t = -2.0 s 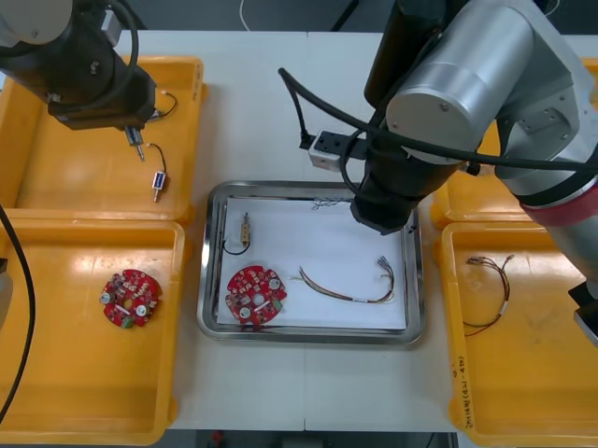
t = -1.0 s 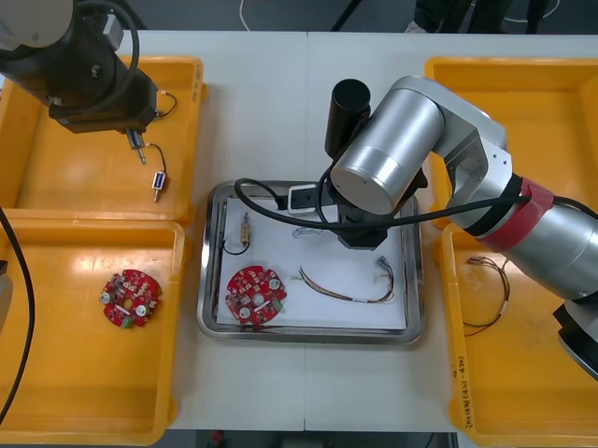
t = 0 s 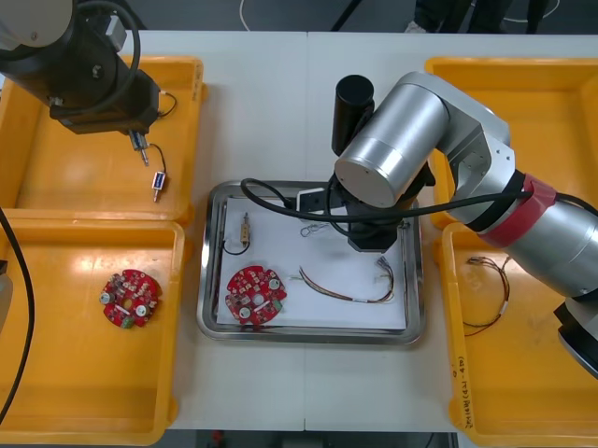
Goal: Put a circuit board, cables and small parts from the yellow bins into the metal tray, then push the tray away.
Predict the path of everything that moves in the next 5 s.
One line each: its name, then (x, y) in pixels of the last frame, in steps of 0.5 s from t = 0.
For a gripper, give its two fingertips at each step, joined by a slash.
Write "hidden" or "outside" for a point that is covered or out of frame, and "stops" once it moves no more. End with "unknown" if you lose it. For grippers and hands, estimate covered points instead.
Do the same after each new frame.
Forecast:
silver solenoid with wire: (136, 137) (139, 136) (151, 143) (189, 166) (234, 190) (255, 208) (261, 223) stops
robot's left gripper: (143, 131)/(133, 132) (145, 130)/(136, 131) (158, 137)/(148, 137) (198, 163)/(189, 163) (246, 184)/(237, 183) (269, 214)/(261, 212) (272, 225)/(264, 223) (282, 227)/(254, 223) (273, 212)/(242, 209) (241, 171)/(208, 171) (179, 145)/(146, 150)
robot's right gripper: (363, 242)/(362, 214) (362, 240)/(361, 210) (358, 213)/(360, 182) (390, 193)/(397, 158) (454, 186)/(474, 159) (515, 203)/(545, 190) (564, 234)/outside (584, 250)/outside (596, 247)/outside outside outside

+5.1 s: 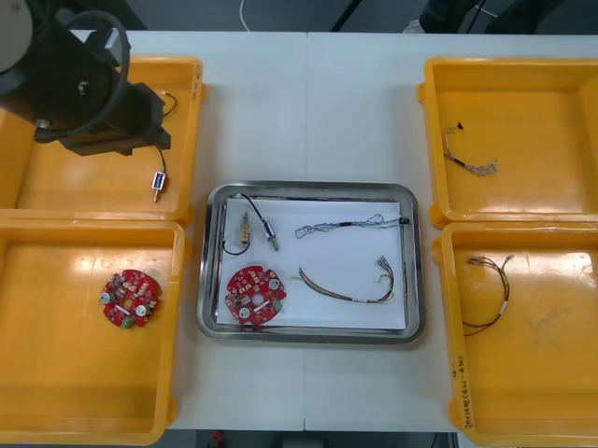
robot's left gripper: (166, 146)/(133, 152) (104, 174)/(71, 182) (69, 209)/(35, 215) (51, 240)/(15, 247) stops
robot's right gripper: outside (581, 254)/outside (504, 242)/(534, 235) (429, 255)/(453, 237) (373, 270)/(387, 239) (350, 303)/(350, 268) (336, 333)/(334, 298) (319, 349)/(316, 316) (312, 361)/(310, 327) (305, 363)/(304, 330) (307, 357)/(305, 324)

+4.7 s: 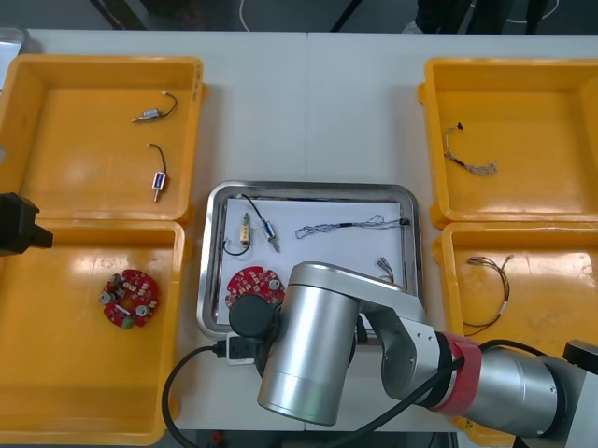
metal tray with white liner: (310, 262) (310, 262) (310, 261) (310, 259) (308, 250) (311, 232) (310, 210) (310, 192) (309, 175) (308, 158) (308, 145)
twisted black-and-white cable: (351, 224) (351, 223) (351, 223) (349, 221) (345, 212) (345, 195) (344, 174) (344, 158) (344, 143) (344, 128) (346, 117)
silver solenoid with wire: (264, 225) (264, 225) (264, 224) (263, 223) (259, 218) (261, 203) (261, 181) (262, 164) (262, 149) (262, 133) (263, 119)
brass-coloured solenoid with wire: (241, 235) (241, 235) (240, 235) (239, 234) (237, 229) (239, 215) (240, 192) (240, 175) (241, 159) (241, 143) (244, 129)
round red circuit board: (255, 295) (255, 294) (255, 294) (255, 292) (254, 287) (259, 270) (259, 246) (258, 226) (257, 208) (256, 189) (257, 175)
multicoloured wire harness: (351, 287) (351, 286) (351, 285) (350, 283) (348, 274) (351, 255) (350, 231) (348, 214) (346, 199) (345, 183) (345, 170)
robot's right gripper: (305, 362)/(304, 329) (307, 355)/(306, 322) (308, 353)/(306, 320) (308, 339)/(308, 330) (308, 328)/(308, 319) (315, 310)/(314, 301) (314, 283)/(313, 274) (310, 260)/(309, 252) (307, 244)/(307, 236) (307, 224)/(307, 217) (307, 209)/(307, 202)

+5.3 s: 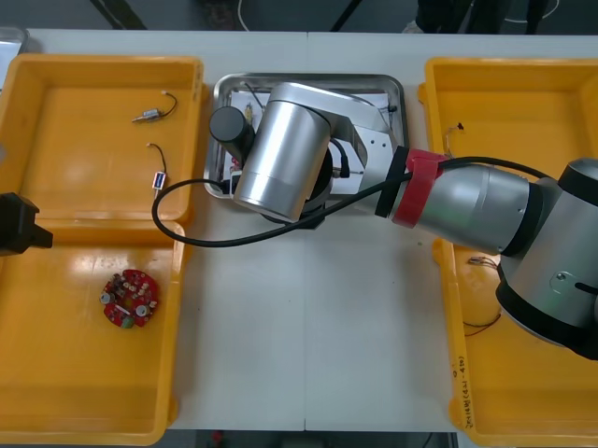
metal tray with white liner: (307, 136) (311, 123) (312, 113) (311, 104) (311, 99) stops
twisted black-and-white cable: (346, 108) (349, 97) (350, 88) hidden hidden hidden (347, 75) hidden (347, 75) stops
silver solenoid with wire: (264, 111) (270, 98) (272, 88) (271, 80) (271, 75) hidden hidden hidden (271, 74) stops
brass-coloured solenoid with wire: (245, 120) (250, 107) hidden (250, 88) (250, 84) hidden hidden (250, 82) stops
round red circuit board: (257, 165) (260, 150) (262, 139) (263, 133) (263, 128) stops
multicoloured wire harness: (344, 161) (347, 149) (348, 138) (346, 129) (345, 123) (345, 121) (345, 121) hidden (345, 121) stops
robot's right gripper: (305, 201)/(305, 194) (306, 187)/(306, 180) (309, 176)/(310, 169) (309, 164)/(309, 157) (307, 157)/(308, 150) (309, 166)/(310, 138) (311, 173)/(314, 144) (324, 190)/(328, 155) (349, 184)/(372, 159) (439, 195)/(470, 183) (528, 219)/(562, 215)

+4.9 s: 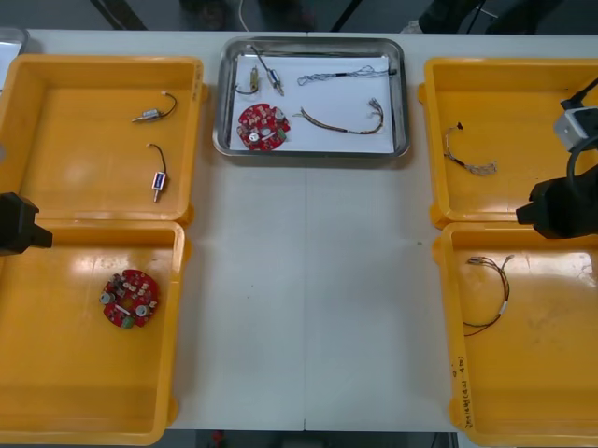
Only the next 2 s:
robot's right gripper: (516, 217)/(549, 212) (555, 231)/(590, 231) (582, 248)/outside (589, 246)/outside (588, 248)/outside

